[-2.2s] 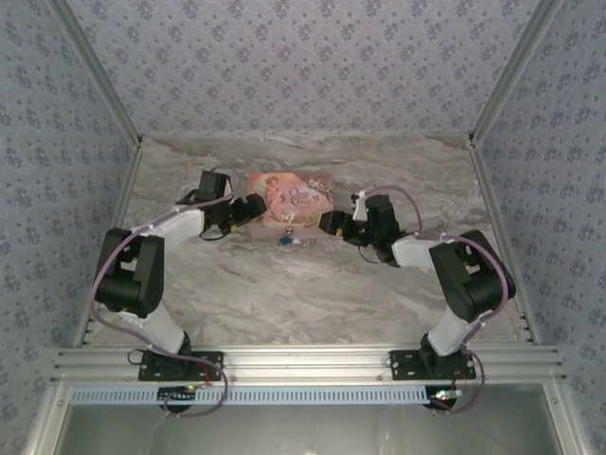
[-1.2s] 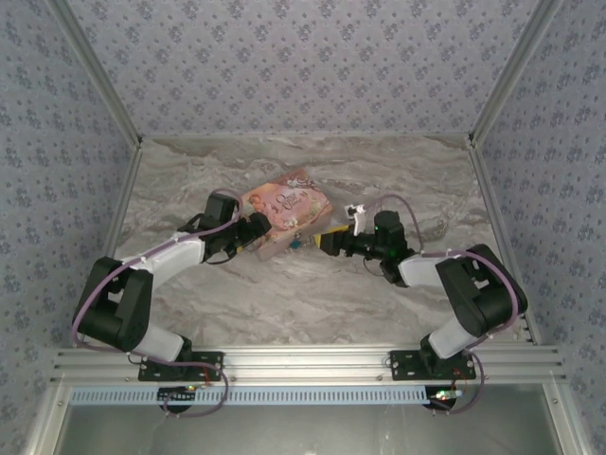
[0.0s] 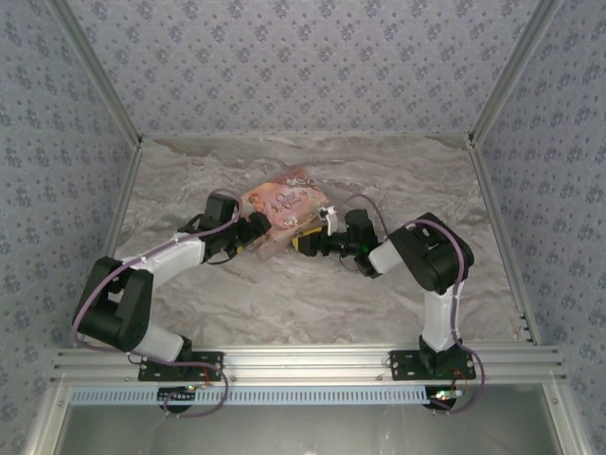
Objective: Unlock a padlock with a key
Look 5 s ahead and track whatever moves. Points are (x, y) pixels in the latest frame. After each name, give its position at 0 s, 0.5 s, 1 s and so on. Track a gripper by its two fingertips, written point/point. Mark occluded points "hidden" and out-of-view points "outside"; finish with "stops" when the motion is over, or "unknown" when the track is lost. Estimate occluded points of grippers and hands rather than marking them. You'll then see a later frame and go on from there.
small metal key: hidden hidden hidden hidden (288, 253) (292, 254) (298, 251) (303, 247) (302, 246) hidden hidden
robot's right gripper: (293, 241)/(303, 235) (292, 240)/(299, 236) (293, 240)/(299, 236) (295, 241)/(298, 239) (296, 241)/(297, 240) (299, 240)/(300, 240) (305, 237)/(305, 237) (306, 229)/(306, 229) (304, 228)/(310, 227) (297, 232)/(304, 230) (293, 235)/(298, 233)

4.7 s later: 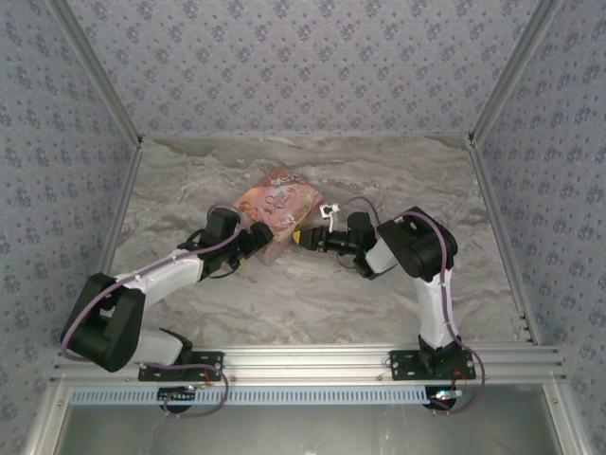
pink illustrated box: (278, 210) (278, 210) (278, 210) (278, 210) (278, 210) (275, 209) (271, 208) (265, 207) (259, 207) stops
small blue padlock: (296, 240) (296, 240) (296, 240) (296, 240) (297, 238) (297, 236) (301, 234) (314, 246) (327, 259) (338, 270) (337, 275)
small metal key: hidden hidden (296, 249) (296, 249) (295, 248) (295, 244) (299, 242) (313, 256) (328, 269) (339, 281) (338, 284)
robot's left gripper: (246, 251)/(267, 234) (246, 251)/(267, 234) (246, 251)/(267, 234) (246, 251)/(267, 234) (245, 251)/(266, 234) (245, 251)/(266, 233) (244, 251)/(266, 234) (232, 250)/(253, 232) (215, 244)/(237, 224) (199, 232)/(223, 213) (194, 236)/(220, 217)
robot's right gripper: (294, 234)/(301, 232) (294, 235)/(298, 233) (295, 236)/(298, 236) (299, 236)/(299, 236) (301, 232)/(301, 232) (301, 228)/(301, 228) (305, 220)/(305, 221) (318, 215)/(318, 215) (326, 235)/(327, 235) (338, 267)/(338, 267) (334, 269)/(335, 269)

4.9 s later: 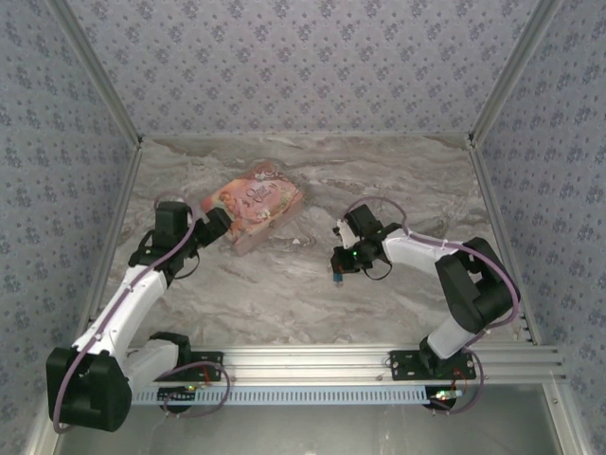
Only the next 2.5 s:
robot's left gripper: (195, 236)/(220, 217) (192, 236)/(218, 217) (168, 226)/(198, 208) (155, 227)/(190, 216) (158, 233)/(192, 224) (167, 222)/(201, 217)
robot's right gripper: (334, 269)/(335, 269) (336, 262)/(342, 261) (373, 227)/(388, 226) (417, 227)/(448, 237) (416, 224)/(447, 231) (404, 220)/(436, 221)

